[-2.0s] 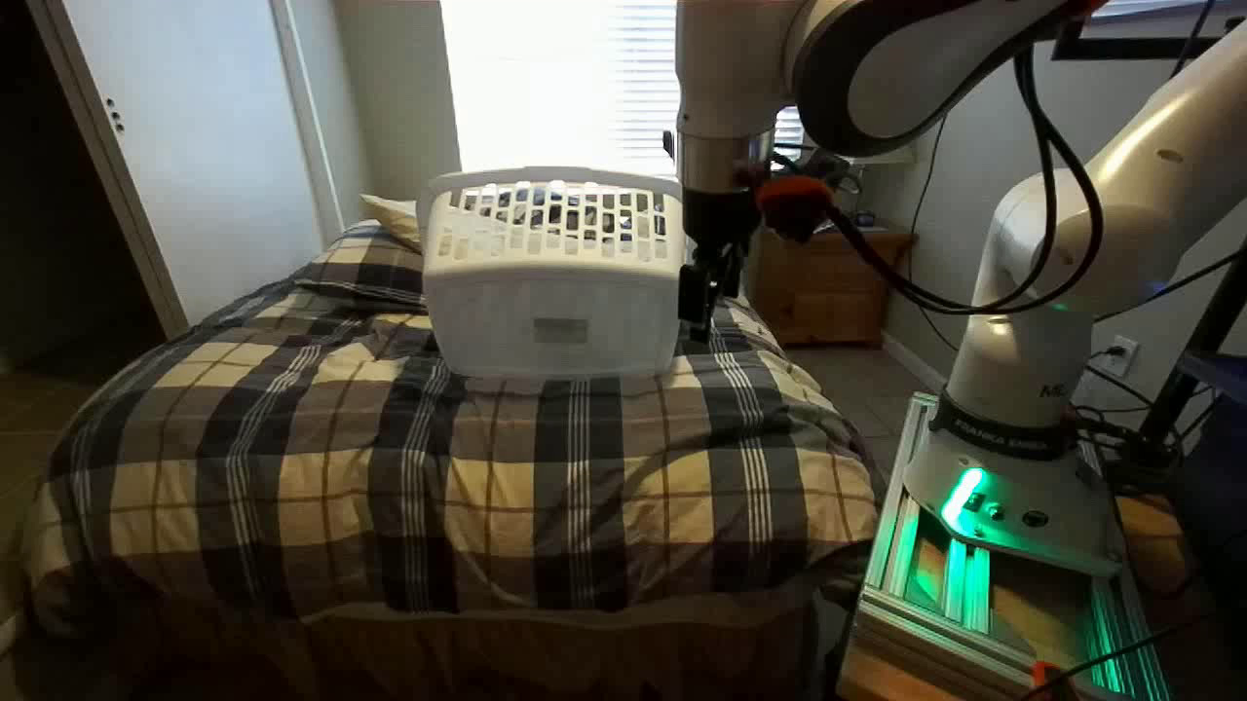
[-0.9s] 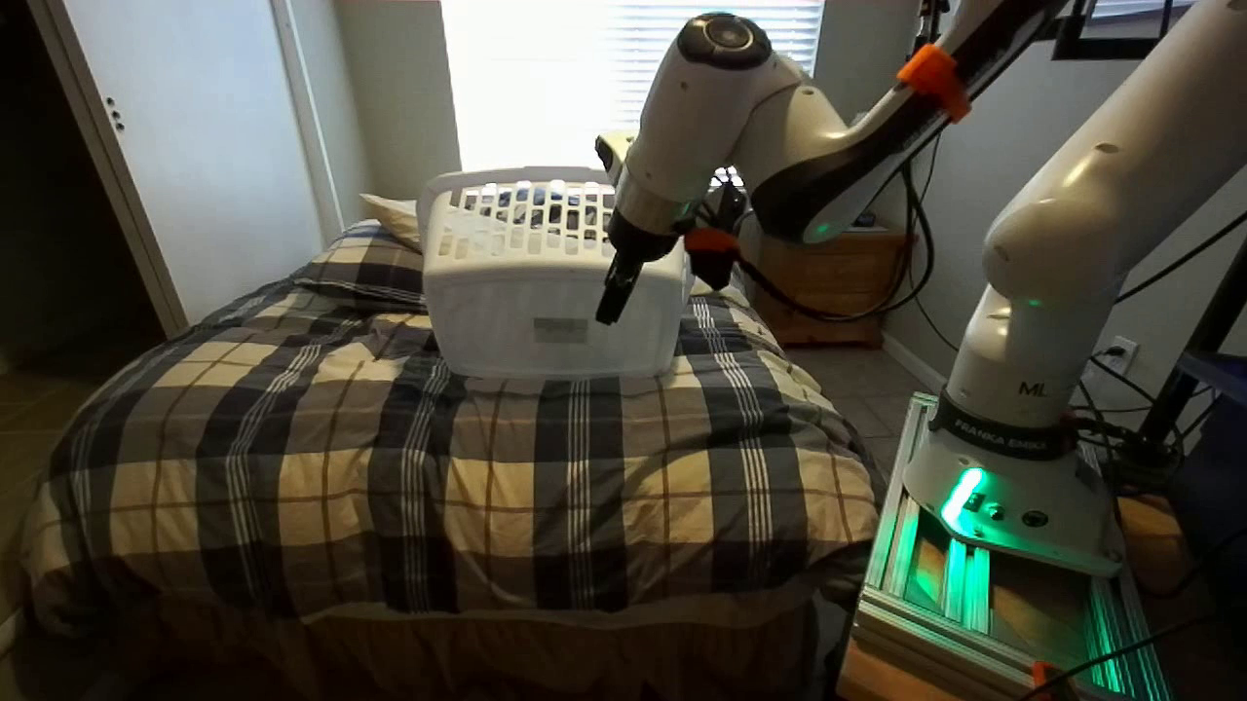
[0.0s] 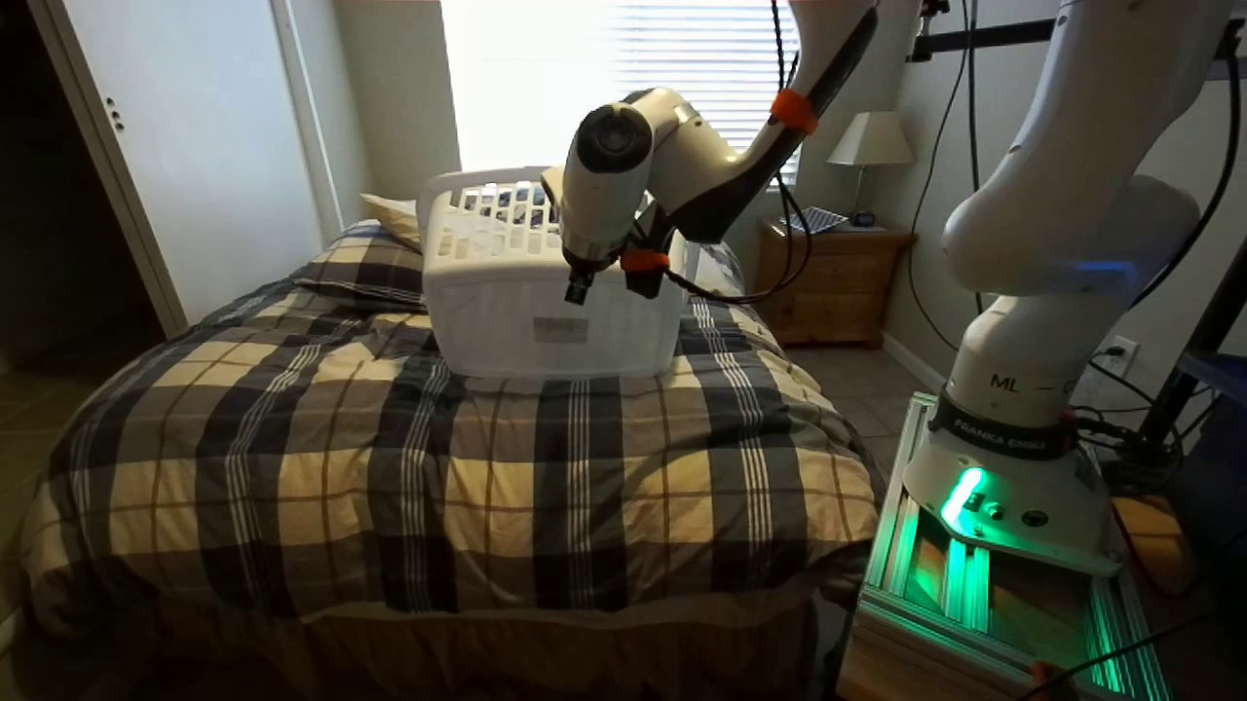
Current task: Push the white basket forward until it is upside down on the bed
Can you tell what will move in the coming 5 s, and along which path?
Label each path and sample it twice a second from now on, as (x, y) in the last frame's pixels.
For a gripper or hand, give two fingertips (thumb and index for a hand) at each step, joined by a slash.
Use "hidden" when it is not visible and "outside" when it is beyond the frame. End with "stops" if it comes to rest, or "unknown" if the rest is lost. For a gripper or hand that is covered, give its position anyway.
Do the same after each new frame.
white laundry basket: (555, 273) (555, 273) (555, 273) (555, 272) (553, 269) (556, 263) (559, 257) (563, 252) stops
human hand: outside outside outside outside outside outside outside (1235, 177)/(1218, 203) (1211, 169)/(1187, 192) (1180, 161)/(1153, 182) (1154, 162)/(1133, 181)
gripper: (583, 272)/(575, 297) (578, 300)/(576, 305) (582, 298)/(582, 298) (572, 300)/(572, 300) (559, 274)/(559, 274) (560, 258)/(560, 258) (555, 231)/(555, 232) (560, 213)/(560, 213) (555, 194)/(555, 195) (572, 168)/(571, 168) (613, 187)/(613, 187)

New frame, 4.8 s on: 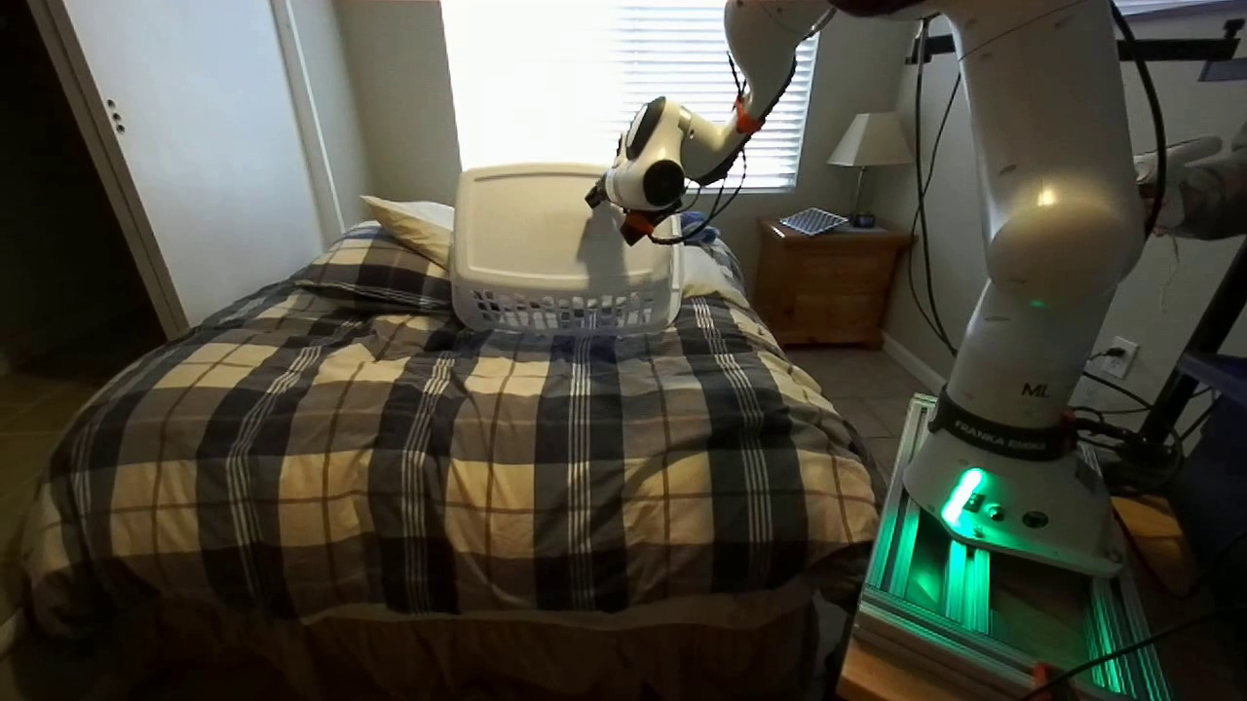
human hand: (1161, 160)/(1138, 179) (1143, 165)/(1125, 183) outside outside outside outside outside outside (1140, 92)/(1107, 117) outside outside
gripper: (598, 184)/(598, 184) (623, 178)/(623, 178) (620, 177)/(620, 177) (623, 174)/(623, 174) (624, 186)/(624, 186) (627, 196)/(626, 196) (629, 196)/(629, 196) (632, 195)/(619, 193) (625, 174)/(593, 169) (641, 154)/(603, 154) (673, 137)/(631, 145)

